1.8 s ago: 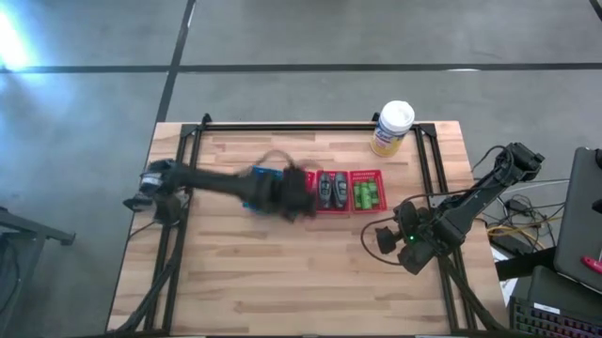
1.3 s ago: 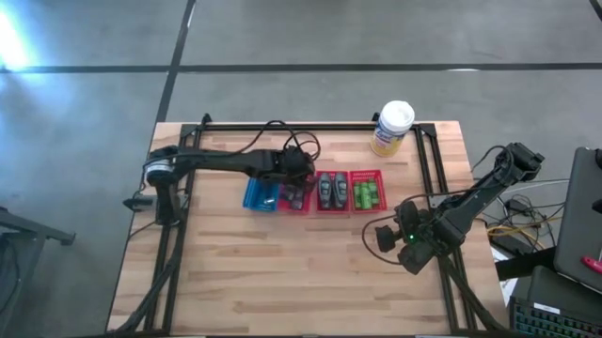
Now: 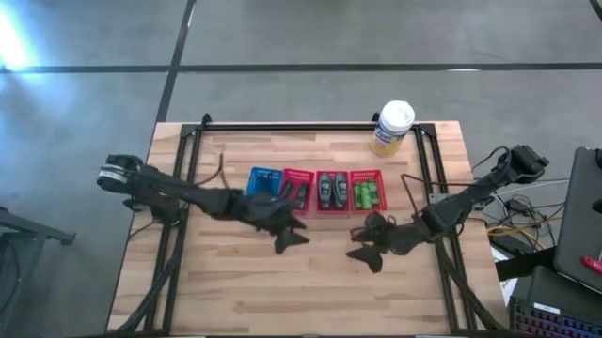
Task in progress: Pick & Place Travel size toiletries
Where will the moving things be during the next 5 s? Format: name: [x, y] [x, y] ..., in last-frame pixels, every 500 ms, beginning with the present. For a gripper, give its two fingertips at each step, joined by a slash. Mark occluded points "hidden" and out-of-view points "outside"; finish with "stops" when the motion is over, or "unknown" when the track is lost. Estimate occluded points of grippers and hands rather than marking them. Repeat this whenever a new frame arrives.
robot's left gripper: [308, 223]/[310, 236] [276, 205]/[275, 216] [245, 179]/[243, 189] [240, 184]/[240, 192] [242, 189]/[243, 196] [236, 180]/[235, 187] [236, 181]/[234, 188] [234, 173]/[234, 179] stops
robot's right gripper: [348, 254]/[353, 241] [334, 211]/[340, 203] [355, 172]/[359, 167] [370, 180]/[374, 177] [371, 190]/[375, 188] [374, 184]/[377, 183] [385, 175]/[383, 175] [388, 164]/[387, 164] stops

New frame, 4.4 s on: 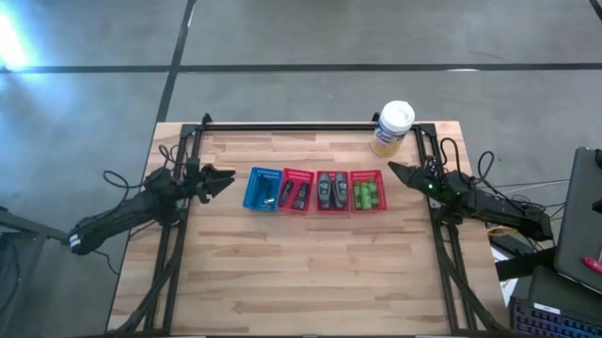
robot's left gripper: [234, 173]/[234, 179] [234, 173]/[234, 180] [234, 173]/[234, 180] [232, 167]/[232, 172] [230, 164]/[231, 169] [232, 167]/[232, 173] [238, 191]/[234, 200] [238, 195]/[233, 203] [238, 195]/[233, 203] [238, 190]/[236, 206] [238, 189]/[237, 206]
robot's right gripper: [388, 163]/[388, 164] [388, 163]/[388, 164] [388, 163]/[388, 164] [389, 161]/[388, 162] [390, 160]/[389, 161] [390, 160]/[389, 161] [390, 160]/[389, 161] [388, 165]/[387, 166] [387, 166]/[386, 166] [385, 170]/[388, 162] [376, 193]/[380, 174]

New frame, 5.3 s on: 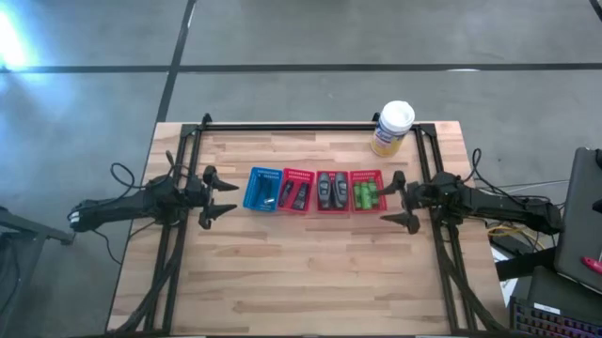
robot's right gripper: [380, 217]/[374, 196] [376, 207]/[374, 190] [382, 213]/[378, 197] [386, 215]/[382, 201] [386, 215]/[382, 201] [387, 219]/[382, 201] [388, 224]/[381, 202] [382, 209]/[380, 187] [381, 209]/[380, 187] [381, 207]/[380, 188] [381, 200]/[380, 193]

